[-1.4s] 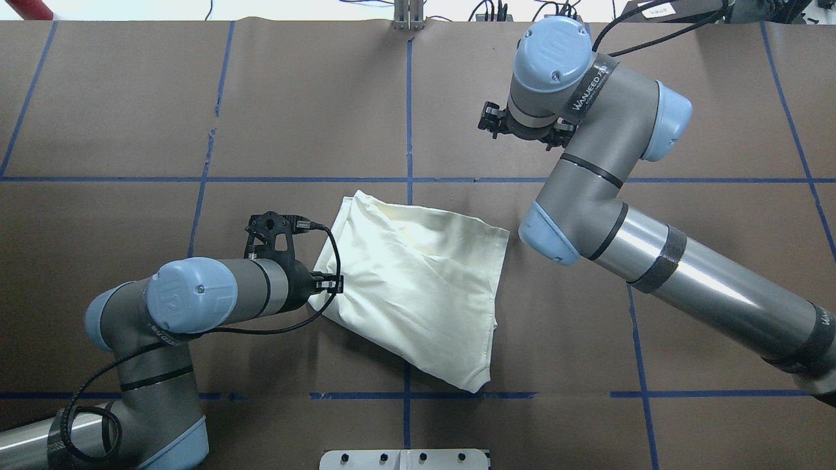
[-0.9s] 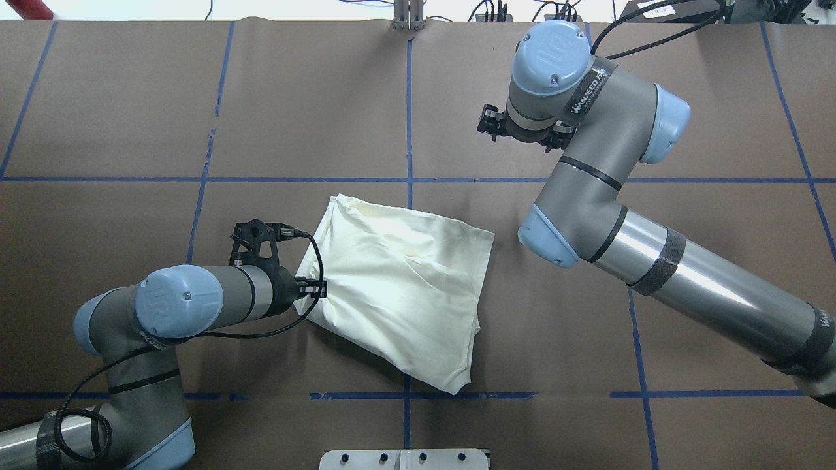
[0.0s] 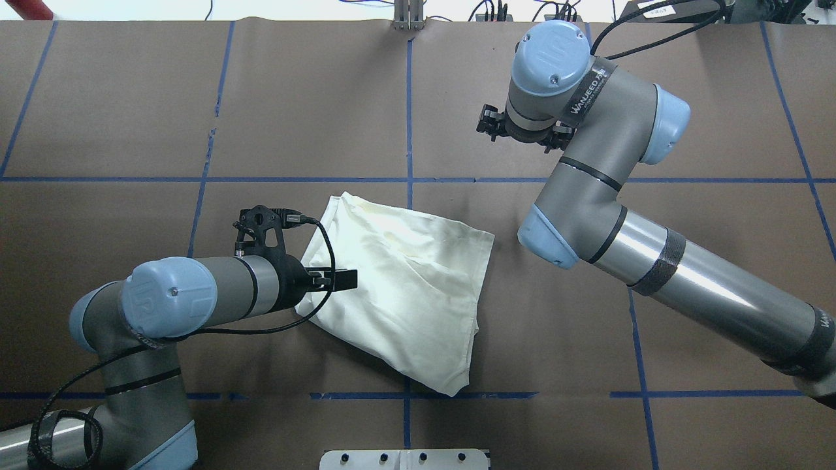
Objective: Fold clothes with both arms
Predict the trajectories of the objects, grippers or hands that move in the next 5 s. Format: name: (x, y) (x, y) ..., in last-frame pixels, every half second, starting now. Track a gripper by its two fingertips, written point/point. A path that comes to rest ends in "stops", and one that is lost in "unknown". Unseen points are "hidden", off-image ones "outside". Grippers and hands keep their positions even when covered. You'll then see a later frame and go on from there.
robot's left gripper: (313, 273)/(352, 275) (330, 274)/(375, 273) (319, 282)/(363, 282) (311, 285)/(355, 284) (313, 279)/(357, 279) (276, 233)/(327, 236) (152, 169)/(211, 184) outside/(8, 151) outside outside outside
robot's right gripper: (496, 137)/(544, 148) (495, 137)/(543, 148) (494, 138)/(543, 149) (495, 140)/(543, 150) (495, 141)/(543, 151) (500, 145)/(550, 151) (604, 129)/(661, 122) (762, 148)/(822, 133) outside outside outside

